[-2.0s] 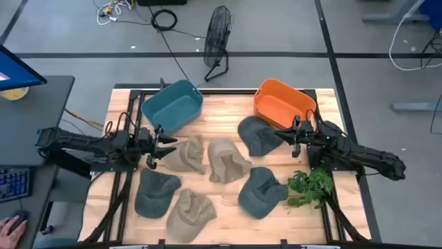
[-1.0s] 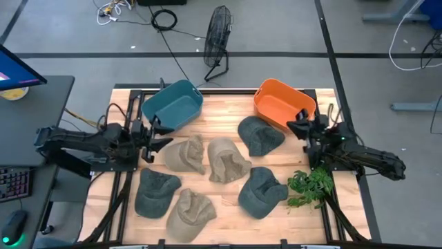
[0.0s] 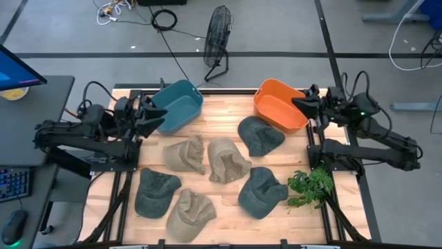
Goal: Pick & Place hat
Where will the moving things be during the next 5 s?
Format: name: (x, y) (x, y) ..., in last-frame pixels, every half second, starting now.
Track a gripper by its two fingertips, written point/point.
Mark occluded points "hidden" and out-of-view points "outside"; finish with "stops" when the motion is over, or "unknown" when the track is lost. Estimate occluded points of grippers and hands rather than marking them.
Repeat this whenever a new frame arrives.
tan cap: (227, 160) (227, 160) (227, 160) (227, 160) (227, 160) (226, 161) (230, 157) (255, 133) (279, 109) (290, 97) (288, 108)
robot's left gripper: (169, 112)/(166, 120) (195, 130)/(196, 135) (199, 134)/(201, 139) stops
robot's right gripper: (289, 100)/(289, 99) (267, 110)/(266, 108) (250, 134)/(248, 125) (241, 157)/(241, 148) (232, 159)/(232, 149) (232, 155)/(233, 151) (230, 150)/(230, 150) (251, 123)/(251, 123) (287, 98)/(287, 98) (297, 88)/(297, 88) (289, 102)/(289, 102)

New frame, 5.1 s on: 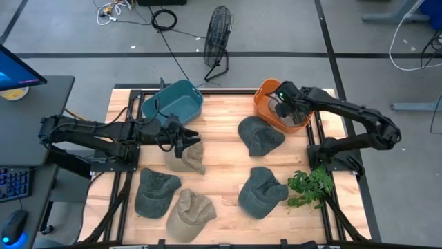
dark green cap: (260, 136) (257, 138) (257, 138) (257, 138) (257, 138) (257, 138) (256, 138) (245, 140) (230, 144) (223, 145) (219, 144)
robot's right gripper: (288, 103)/(288, 103) (289, 113)/(288, 110) (289, 111)/(289, 104) (271, 116)/(271, 109) (258, 135)/(258, 128) (257, 134)/(256, 128) (255, 132)/(255, 132) (247, 130)/(247, 130) (231, 136)/(231, 136) (225, 137)/(225, 137) (225, 136)/(225, 136)

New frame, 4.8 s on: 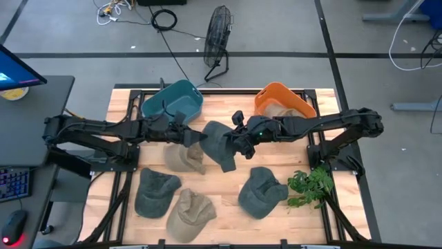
dark green cap: (219, 145) (219, 142) (198, 122) (177, 103) (166, 105) (167, 113) (170, 114) stops
robot's left gripper: (206, 135)/(208, 136) (207, 137)/(207, 137) (196, 114)/(196, 114) (167, 105)/(167, 105) (161, 108)/(161, 108) (163, 119)/(165, 118) (167, 122)/(172, 120) (163, 107)/(168, 107) (177, 129)/(180, 132) (161, 180)/(164, 187) (153, 193)/(157, 200)
robot's right gripper: (225, 136)/(225, 136) (225, 137)/(224, 135) (236, 131)/(237, 124) (238, 132)/(239, 125) (238, 132)/(239, 125) stops

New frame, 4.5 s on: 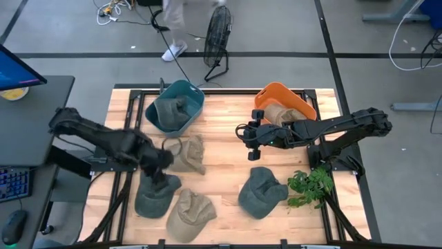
dark green cap: (156, 193) (157, 193) (158, 193) (159, 194) (168, 156) (177, 119) (179, 106) (175, 110) (176, 111) (179, 110) (183, 110)
robot's left gripper: (161, 180)/(164, 187) (153, 193)/(157, 200) (154, 192)/(156, 198) (161, 197)/(161, 197) (164, 160)/(164, 160) (177, 119)/(177, 119) (182, 102)/(182, 102) (180, 111)/(180, 111) (181, 110)/(181, 110) (179, 110)/(180, 110) (189, 113)/(189, 113)

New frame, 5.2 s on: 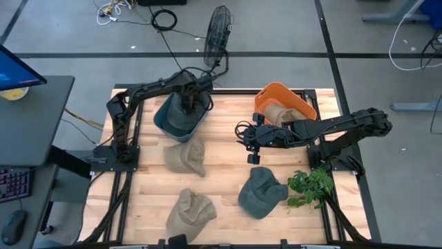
dark green cap: (262, 193) (262, 193) (262, 193) (262, 193) (262, 193) (261, 194) (257, 190) (240, 167) (218, 139) (215, 127) (208, 112)
robot's left gripper: (189, 112)/(189, 113) (186, 112)/(187, 118) (194, 106)/(196, 115) (191, 113)/(193, 123) (184, 138)/(183, 149) (191, 159)/(192, 168) (193, 164)/(194, 172) (198, 164)/(201, 170) (204, 150)/(208, 154) (207, 136)/(209, 138) (205, 126)/(205, 126)
robot's right gripper: (237, 141)/(238, 135) (238, 142)/(239, 135) (245, 155)/(246, 149) (255, 183)/(256, 177) (258, 197)/(261, 188) (258, 199)/(262, 192) (257, 197)/(257, 197) (238, 168)/(238, 168) (222, 143)/(222, 143) (220, 136)/(220, 135) (220, 134)/(222, 130)

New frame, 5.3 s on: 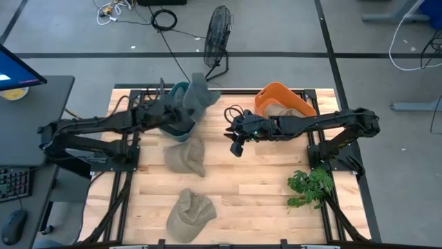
dark green cap: (197, 98) (183, 99) (183, 104) (184, 106) (184, 108) (185, 107) (184, 105) stops
robot's left gripper: (194, 110)/(195, 110) (187, 107)/(187, 107) (183, 111)/(184, 111) (182, 111)/(186, 109) (182, 109)/(186, 107) (183, 109)/(185, 108) (182, 111)/(186, 110) (183, 94)/(186, 95) (195, 105)/(195, 105) (190, 107)/(190, 107) (178, 101)/(178, 101)
robot's right gripper: (224, 135)/(226, 131) (226, 136)/(228, 132) (226, 136)/(228, 132) (220, 131)/(222, 126) (205, 109)/(205, 108) (187, 115)/(187, 115) (190, 104)/(190, 104) (190, 102)/(190, 102) (189, 103)/(189, 103) (195, 95)/(195, 95) (210, 100)/(210, 100)

